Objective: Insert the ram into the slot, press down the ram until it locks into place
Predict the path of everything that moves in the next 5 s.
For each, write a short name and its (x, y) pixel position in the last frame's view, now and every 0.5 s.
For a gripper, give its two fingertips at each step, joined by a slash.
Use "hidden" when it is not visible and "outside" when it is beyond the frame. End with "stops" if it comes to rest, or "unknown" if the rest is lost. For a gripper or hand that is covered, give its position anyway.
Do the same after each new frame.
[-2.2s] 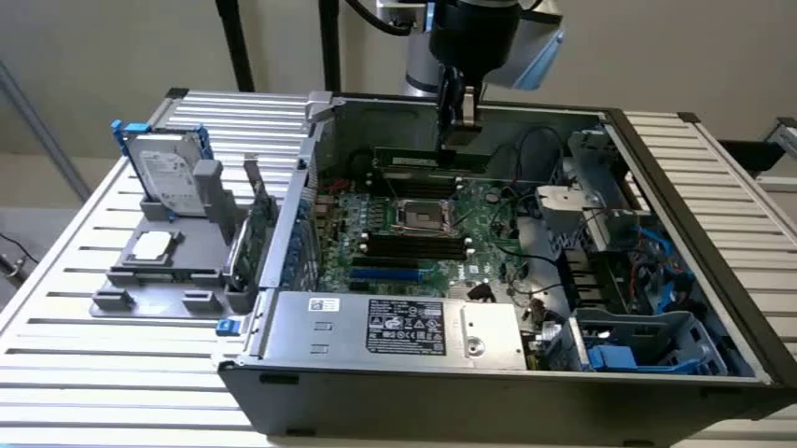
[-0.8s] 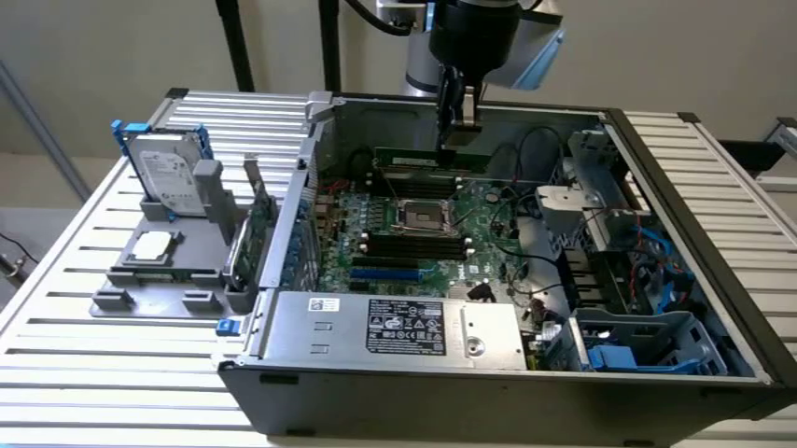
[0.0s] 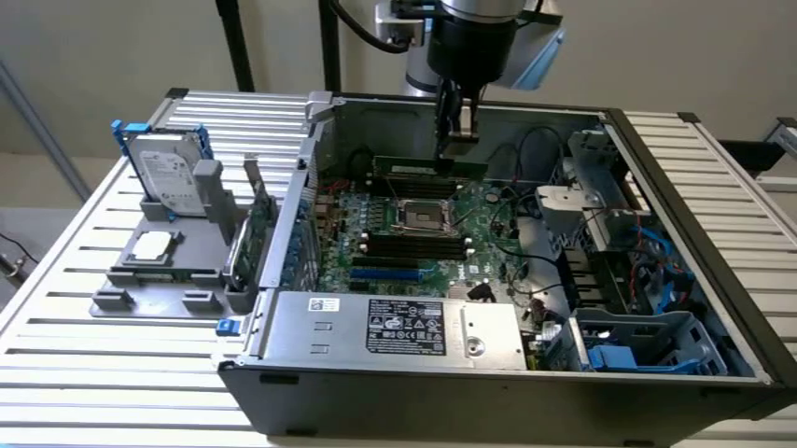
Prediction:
green RAM stick: (430, 168) (429, 175) (428, 181) (427, 188) (426, 194) (425, 200) (423, 206) (422, 211) (420, 217) (420, 223) (420, 228)
black robot gripper: (442, 172)/(442, 165) (441, 178)/(441, 172) (440, 185)/(440, 179) (440, 191)/(440, 185) (439, 198)/(439, 192) (437, 204)/(437, 197) (434, 209)/(434, 203) (432, 214)/(432, 208) (430, 220)/(430, 214) (430, 225)/(430, 219) (430, 230)/(430, 224)

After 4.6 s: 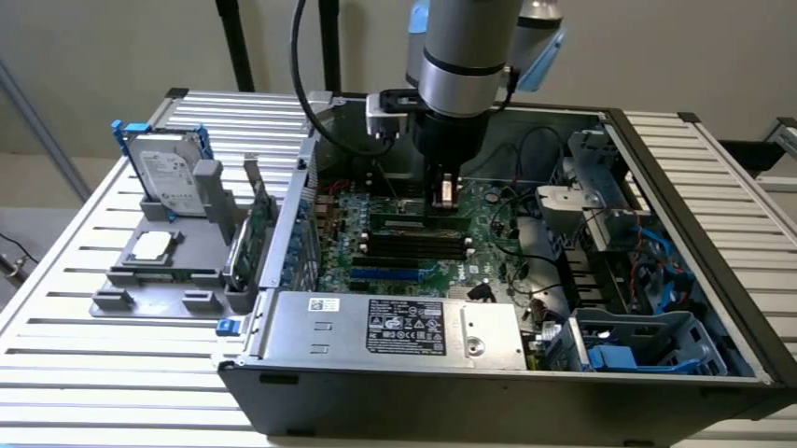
green RAM stick: (420, 224) (420, 229) (420, 233) (419, 235) (418, 236) stops
black robot gripper: (430, 227)/(430, 220) (430, 231)/(430, 225) (430, 235)/(430, 229) (430, 237)/(430, 231) (430, 239)/(430, 233) (429, 240)/(429, 234) stops

